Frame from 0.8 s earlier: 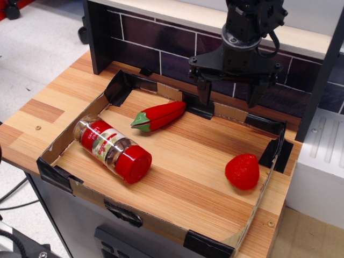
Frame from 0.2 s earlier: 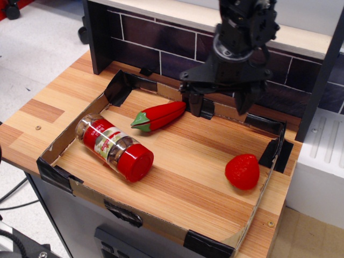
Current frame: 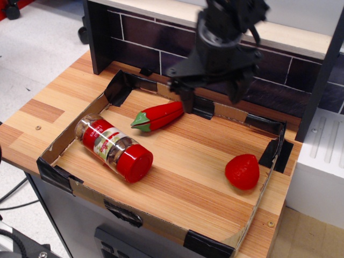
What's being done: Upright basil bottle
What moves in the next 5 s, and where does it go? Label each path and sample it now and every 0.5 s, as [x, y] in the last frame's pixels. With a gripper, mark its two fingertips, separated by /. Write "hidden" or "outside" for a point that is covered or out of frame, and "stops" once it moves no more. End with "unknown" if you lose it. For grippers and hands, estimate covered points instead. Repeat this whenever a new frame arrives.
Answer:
basil bottle with red cap: [114, 148] [113, 148] [113, 148] [113, 148] [113, 148] [112, 150] [110, 154] [115, 158] [135, 158] [154, 155] [162, 152]
black robot gripper: [188, 112]/[235, 103] [145, 143]/[191, 121] [119, 167]/[162, 141] [122, 175]/[162, 149] [125, 183]/[161, 157] [125, 189]/[160, 164] [123, 194]/[159, 170] [126, 189]/[163, 165] [138, 178]/[178, 153] [146, 164]/[188, 138] [147, 148]/[187, 121]

